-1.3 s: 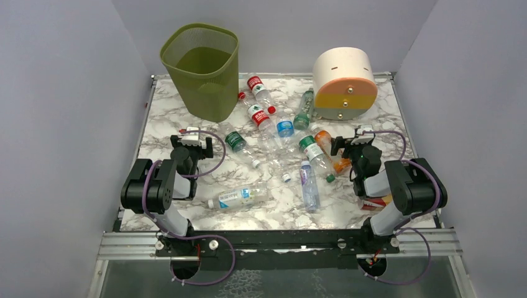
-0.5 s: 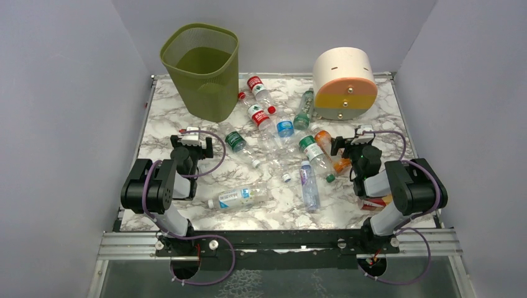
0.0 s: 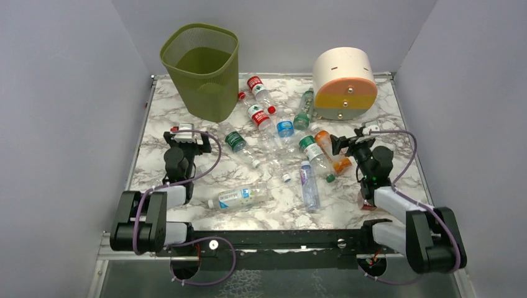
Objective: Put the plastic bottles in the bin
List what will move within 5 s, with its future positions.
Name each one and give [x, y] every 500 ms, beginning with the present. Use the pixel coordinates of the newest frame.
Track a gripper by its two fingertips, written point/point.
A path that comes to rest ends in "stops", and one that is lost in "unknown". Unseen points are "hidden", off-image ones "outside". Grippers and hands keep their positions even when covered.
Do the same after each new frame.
clear bottle with dark green label: [238, 144] [238, 144] [238, 144] [238, 144] [238, 144] [237, 144] [237, 144] [238, 147] [243, 126] [231, 87] [205, 49]
robot's left gripper: [184, 130]/[207, 131] [187, 116]/[210, 116] [193, 104]/[213, 102] [217, 137]/[234, 127] [235, 155]/[252, 141] [233, 159]/[248, 144] [233, 157]/[246, 145] [237, 155]/[250, 147] [240, 144]/[254, 137] [246, 89]/[262, 82] [210, 39]/[227, 30]
robot's right gripper: [332, 134]/[354, 128] [334, 107]/[355, 102] [322, 112]/[336, 110] [315, 126]/[328, 127] [314, 133]/[326, 136] [313, 137]/[324, 140] [312, 141]/[323, 144] [312, 140]/[323, 144] [312, 141]/[323, 144] stops

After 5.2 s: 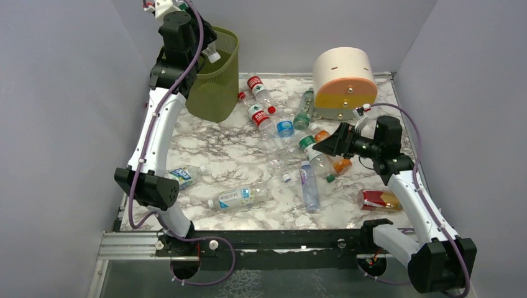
clear bottle with dark green label: [195, 33] [200, 50] [204, 67] [207, 80] stops
robot's left gripper: [192, 35]/[207, 25] [183, 36]/[198, 27] [182, 45]/[202, 35] [185, 50]/[207, 39] [194, 99]/[214, 92] [210, 134]/[228, 128] [215, 151]/[233, 144] [216, 153]/[234, 145] [238, 151]/[257, 144] [259, 156]/[279, 147] [270, 156]/[290, 146]
robot's right gripper: [314, 146]/[325, 148] [314, 147]/[325, 149] [314, 146]/[325, 148] [316, 146]/[327, 148] [319, 168]/[330, 168] [313, 160]/[324, 166] [307, 138]/[317, 146] [304, 133]/[314, 142] [303, 128]/[314, 138] [304, 143]/[318, 152] [304, 149]/[318, 159]

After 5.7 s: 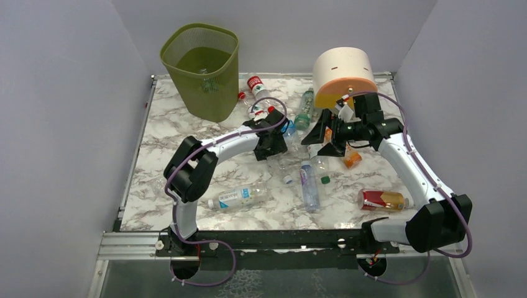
clear unlabelled bottle with white cap: [278, 162] [277, 155] [276, 146] [267, 108] [258, 71] [224, 47] [203, 34] [201, 44] [212, 72] [216, 81] [216, 82]
robot's left gripper: [266, 158]/[282, 153] [261, 158]/[276, 155] [264, 136]/[280, 133] [254, 86]/[269, 81] [243, 59]/[256, 51] [208, 38]/[218, 28] [185, 24]/[193, 13] [182, 38]/[193, 26] [179, 42]/[195, 28] [188, 57]/[202, 42] [241, 112]/[257, 98]
robot's right gripper: [303, 142]/[317, 152] [303, 132]/[317, 143] [302, 129]/[317, 139] [302, 129]/[317, 140] [301, 130]/[316, 140] [300, 130]/[315, 141] [300, 131]/[314, 141] [299, 132]/[313, 143] [299, 133]/[313, 144] stops

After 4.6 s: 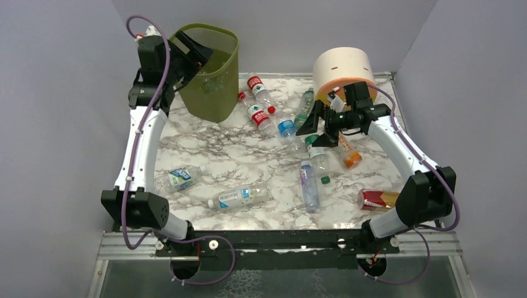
bottle with red label and red cap: [259, 116] [259, 116] [259, 116] [258, 116] [257, 116] [259, 114] [262, 119] [266, 109] [274, 94] [273, 56] [237, 40]
robot's left gripper: [199, 67]/[214, 52] [244, 115]/[260, 101] [254, 127]/[269, 114] [257, 126]/[271, 113] [257, 133]/[272, 121] [257, 136]/[270, 128] [259, 146]/[273, 140] [262, 143]/[277, 139] [264, 125]/[281, 121] [264, 93]/[281, 87] [235, 76]/[250, 67]

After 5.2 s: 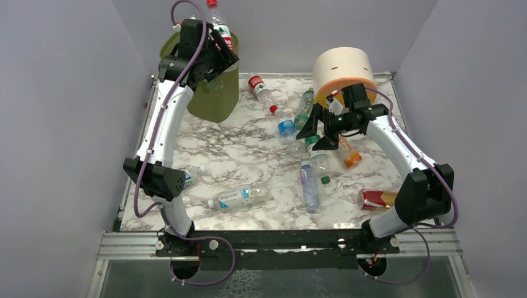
bottle with red label and red cap: [221, 34] [210, 35] [202, 32] [208, 56] [207, 74] [203, 82] stops
robot's left gripper: [223, 70]/[237, 60] [210, 68]/[224, 58] [201, 66]/[215, 55] [199, 67]/[214, 56] [195, 67]/[213, 54] [197, 80]/[215, 65] [200, 104]/[219, 89] [209, 129]/[229, 115] [211, 138]/[231, 125] [214, 138]/[234, 126] [216, 139]/[237, 128]
robot's right gripper: [297, 138]/[311, 148] [297, 138]/[311, 148] [297, 138]/[311, 148] [297, 138]/[311, 149] [296, 138]/[311, 148] [297, 141]/[311, 151] [292, 148]/[307, 157] [290, 156]/[306, 165] [292, 152]/[310, 160] [299, 154]/[320, 159] [297, 171]/[316, 173]

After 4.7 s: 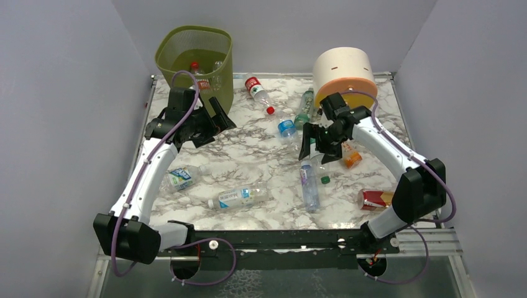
pale blue bottle: [310, 187] [310, 187] [310, 187] [308, 186] [300, 175] [285, 152] [273, 139] [268, 137] [265, 136] [262, 134] [261, 130]
robot's left gripper: [215, 138]/[235, 127] [218, 139]/[238, 128] [229, 156]/[251, 147] [237, 163]/[258, 156] [242, 163]/[262, 155] [246, 157]/[266, 150] [251, 148]/[270, 144] [251, 144]/[272, 142] [259, 144]/[277, 143] [260, 143]/[274, 143] [259, 141]/[272, 140]
robot's right gripper: [300, 158]/[320, 162] [298, 175]/[317, 176] [298, 177]/[316, 177] [295, 179]/[313, 179] [293, 173]/[305, 173] [277, 145]/[287, 146] [264, 128]/[274, 130] [258, 126]/[266, 129] [255, 125]/[263, 128] [250, 123]/[266, 130] [263, 121]/[282, 130]

